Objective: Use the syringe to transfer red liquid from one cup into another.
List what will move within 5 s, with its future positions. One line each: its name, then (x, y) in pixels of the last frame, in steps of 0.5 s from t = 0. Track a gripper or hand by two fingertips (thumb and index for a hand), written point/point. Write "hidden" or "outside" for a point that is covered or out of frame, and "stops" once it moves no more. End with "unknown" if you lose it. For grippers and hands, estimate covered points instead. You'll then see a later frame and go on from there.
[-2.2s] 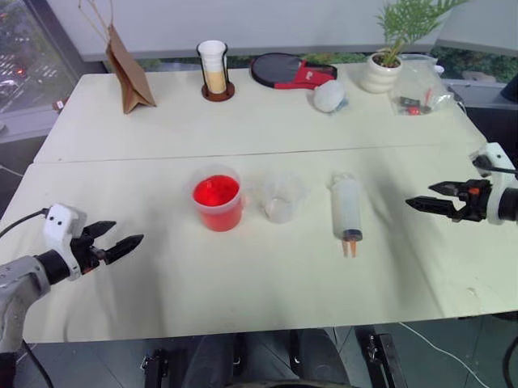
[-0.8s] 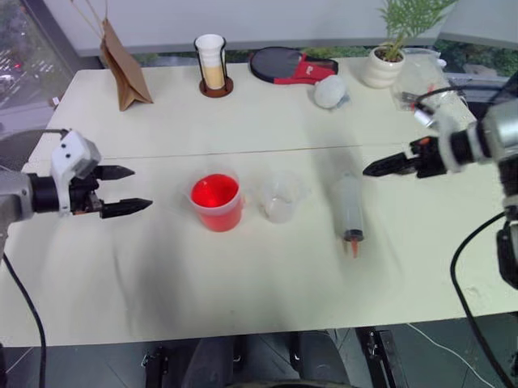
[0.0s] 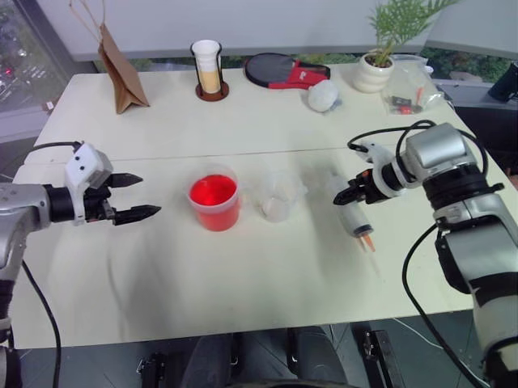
large clear syringe with orange tip: (349, 205) (295, 180) (227, 148) (196, 136) (195, 141) (195, 143) (195, 146) (195, 148) (194, 150) (198, 137) (192, 135)
left gripper: (161, 209)/(143, 179) (165, 172)/(147, 141) (167, 128)/(150, 93) (169, 105)/(154, 66) (159, 99)/(141, 57) (175, 105)/(159, 66) (182, 107)/(169, 71) (187, 104)/(178, 80) (191, 102)/(188, 90) (193, 85)/(187, 76) (186, 78)/(177, 58)
right gripper: (333, 203)/(348, 192) (279, 181)/(296, 166) (211, 154)/(230, 135) (182, 147)/(202, 126) (181, 150)/(201, 130) (180, 153)/(201, 133) (180, 155)/(201, 135) (180, 156)/(200, 137) (180, 158)/(200, 139) (183, 148)/(204, 130) (180, 152)/(200, 133)
human hand: outside outside outside outside (511, 183)/(492, 159) (481, 134)/(469, 126) (455, 86)/(444, 93) (478, 84)/(465, 91) (502, 82)/(486, 88) (498, 102)/(493, 114) (501, 106)/(491, 117)

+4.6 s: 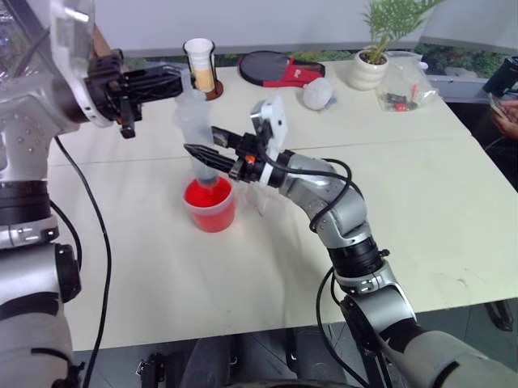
large clear syringe with orange tip: (198, 133) (191, 135) (197, 110) (250, 91) (283, 97) (285, 108) (285, 117) (283, 128) (282, 137) (297, 100) (365, 166)
left gripper: (193, 80)/(185, 70) (185, 78)/(175, 56) (150, 92)/(138, 69) (167, 86)/(156, 64) (217, 70)/(209, 49) (259, 61)/(253, 44) (293, 53)/(288, 40) (289, 72)/(285, 61) (287, 88)/(284, 79) (230, 63)/(223, 47) (233, 188)/(228, 160)
right gripper: (184, 145)/(205, 128) (179, 154)/(198, 135) (182, 130)/(206, 113) (233, 106)/(260, 93) (266, 109)/(292, 98) (268, 122)/(292, 110) (269, 132)/(291, 120) (268, 138)/(290, 125) (268, 142)/(289, 129) (280, 106)/(307, 91) (352, 158)/(369, 152)
human hand: (499, 103)/(493, 116) (502, 107)/(491, 117) outside outside outside outside outside outside outside outside (478, 125)/(474, 119)

